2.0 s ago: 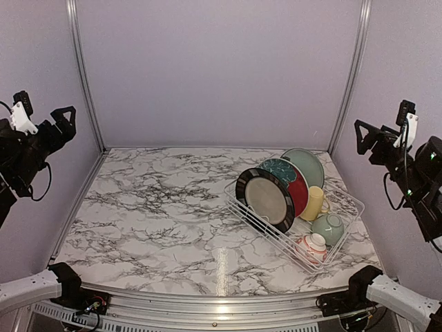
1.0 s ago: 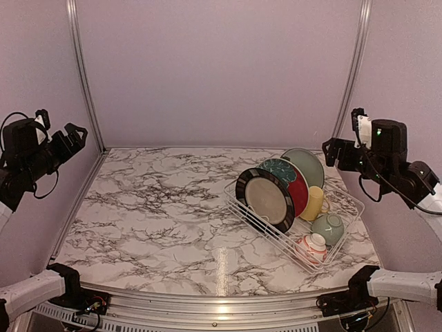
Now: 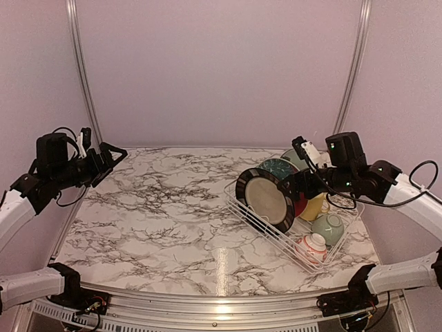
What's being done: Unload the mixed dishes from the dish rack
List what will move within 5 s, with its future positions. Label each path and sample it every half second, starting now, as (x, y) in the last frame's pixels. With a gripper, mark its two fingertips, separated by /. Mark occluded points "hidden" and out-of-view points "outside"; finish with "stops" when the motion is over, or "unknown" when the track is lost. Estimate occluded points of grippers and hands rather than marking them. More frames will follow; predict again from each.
black-rimmed cream plate: (265, 201) (265, 201) (265, 201) (265, 201) (267, 201) (276, 197) (276, 175) (248, 163) (225, 165) (222, 169) (217, 170)
robot's left gripper: (112, 168)/(126, 153) (119, 166)/(133, 151) (124, 174)/(137, 158) (124, 172)/(137, 156) (126, 176)/(139, 159) (131, 180)/(144, 164) (145, 183)/(159, 168) (171, 182)/(180, 166) (191, 183)/(194, 170) (198, 184)/(198, 178) (197, 184)/(197, 183)
robot's right gripper: (277, 187)/(298, 178) (269, 200)/(286, 191) (270, 199)/(283, 193) (275, 195)/(279, 193) (280, 194)/(282, 192) (291, 189)/(293, 188) (293, 167)/(295, 166) (272, 160)/(274, 160) (247, 165)/(248, 166) (244, 168)/(245, 169) (241, 162)/(247, 167)

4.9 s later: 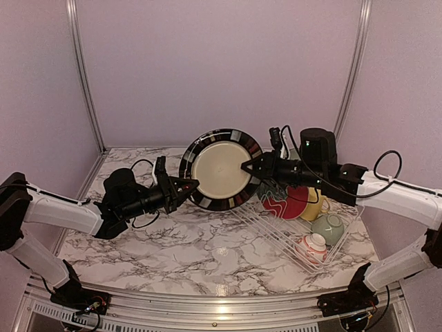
black-rimmed cream plate: (221, 169) (189, 173) (141, 175) (114, 183) (114, 177) (119, 177) (116, 184) (114, 188) stops
robot's left gripper: (198, 184)/(198, 183) (167, 186)/(167, 185) (120, 186)/(121, 185) (101, 197)/(101, 196) (106, 187)/(106, 186) (110, 191)/(111, 180) (102, 202)/(107, 179) (98, 207)/(107, 186) (80, 213)/(92, 191) (103, 195)/(114, 176) (100, 181)/(113, 163)
robot's right gripper: (242, 166)/(246, 169) (245, 154)/(265, 158) (271, 151)/(297, 148) (284, 151)/(309, 147) (280, 155)/(306, 152) (275, 154)/(301, 151) (274, 153)/(301, 149) (276, 156)/(304, 151) (279, 164)/(308, 157) (290, 177)/(315, 172) (289, 183)/(307, 179)

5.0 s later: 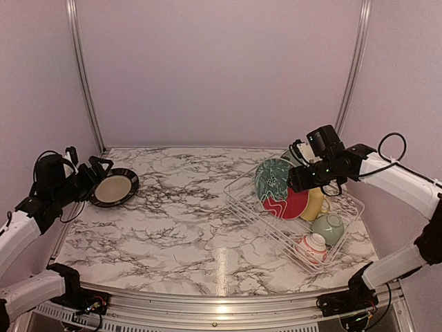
red plate with teal flower: (282, 188) (282, 188) (282, 188) (294, 184) (285, 165) (261, 163) (253, 165) (246, 171) (229, 180) (168, 173) (104, 175)
robot's left gripper: (98, 180)/(111, 162) (97, 182)/(107, 164) (109, 180)/(120, 164) (114, 177)/(122, 160) (145, 185)/(154, 171) (209, 193)/(217, 182) (227, 191)/(228, 181) (228, 186)/(228, 183) (216, 195)/(216, 193) (155, 188)/(155, 187) (91, 188)/(92, 186)
robot's right gripper: (288, 183)/(306, 179) (289, 184)/(296, 181) (293, 183)/(296, 182) (305, 180)/(307, 179) (305, 164)/(307, 164) (282, 163)/(283, 164) (275, 168)/(275, 169) (267, 172)/(268, 173) (261, 173)/(266, 178) (263, 165)/(269, 171) (266, 165)/(273, 171)

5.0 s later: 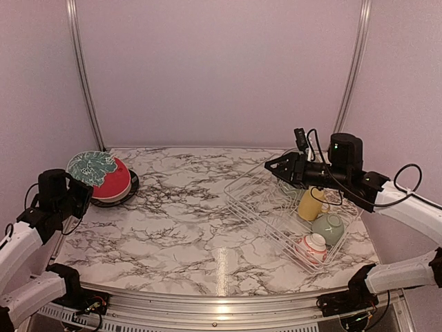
red plate with teal flower: (99, 175) (103, 178) (108, 178) (110, 178) (112, 177) (112, 183) stops
robot's left gripper: (90, 190)/(91, 188) (96, 190)/(96, 189) (101, 190)/(101, 188) (103, 189)/(104, 188) (104, 189)/(105, 184) (103, 196)/(107, 182) (98, 203)/(108, 185) (92, 203)/(106, 187) (91, 200)/(110, 189) (81, 175)/(102, 163) (117, 143)/(137, 136)
robot's right gripper: (266, 165)/(273, 171) (275, 161)/(282, 168) (278, 161)/(286, 167) (279, 161)/(287, 167) (279, 160)/(286, 167) (278, 160)/(286, 166) (279, 160)/(286, 166) (280, 161)/(286, 168) (287, 162)/(294, 168) (289, 175)/(300, 180) (293, 174)/(308, 176)

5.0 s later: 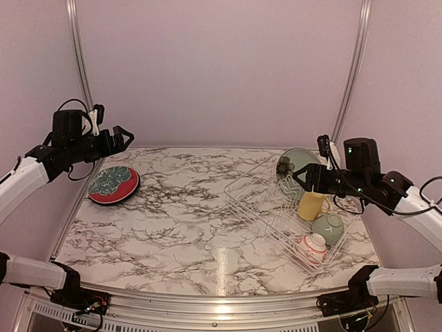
pale green plate with flower: (300, 174) (300, 174) (300, 174) (300, 174) (299, 173) (298, 169) (284, 154) (270, 139) (249, 132) (217, 141) (218, 142)
robot's left gripper: (112, 145)/(132, 137) (143, 129)/(162, 122) (148, 137)/(165, 130) (141, 133)/(155, 123) (138, 130)/(151, 119) (140, 132)/(152, 120) (142, 133)/(153, 121) (148, 140)/(158, 126) (168, 143)/(171, 129) (185, 151)/(185, 140) (179, 157)/(184, 147)
robot's right gripper: (294, 175)/(308, 178) (291, 166)/(309, 166) (306, 156)/(324, 155) (308, 166)/(314, 164) (307, 164)/(309, 163) (308, 161)/(311, 160) (319, 146)/(321, 145) (305, 132)/(307, 133) (258, 130)/(259, 131) (234, 141)/(235, 143) (238, 142)/(239, 143)

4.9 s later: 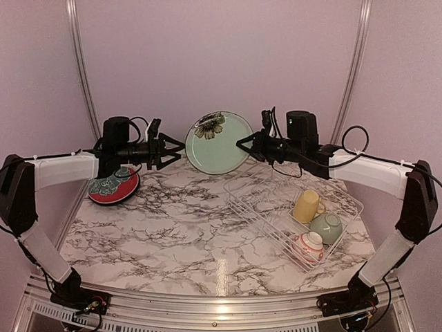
pale green plate with flower: (219, 142) (211, 140) (209, 143) (196, 141) (178, 140) (146, 152) (119, 165) (111, 177) (110, 181) stops
robot's left gripper: (179, 157)/(184, 147) (185, 154)/(187, 148) (187, 153)/(188, 150) (186, 155)/(187, 152) (160, 148)/(160, 146) (124, 159)/(125, 156) (104, 174)/(104, 172) (98, 187)/(99, 184) (98, 190)/(99, 188) (95, 195)/(101, 184) (90, 197)/(105, 182)
robot's right gripper: (237, 144)/(239, 145) (231, 141)/(232, 143) (229, 145)/(230, 146) (226, 147)/(227, 149) (225, 135)/(237, 147) (250, 126)/(264, 136) (275, 131)/(294, 137) (278, 142)/(299, 143) (285, 148)/(305, 147) (283, 151)/(304, 150) (278, 157)/(299, 156)

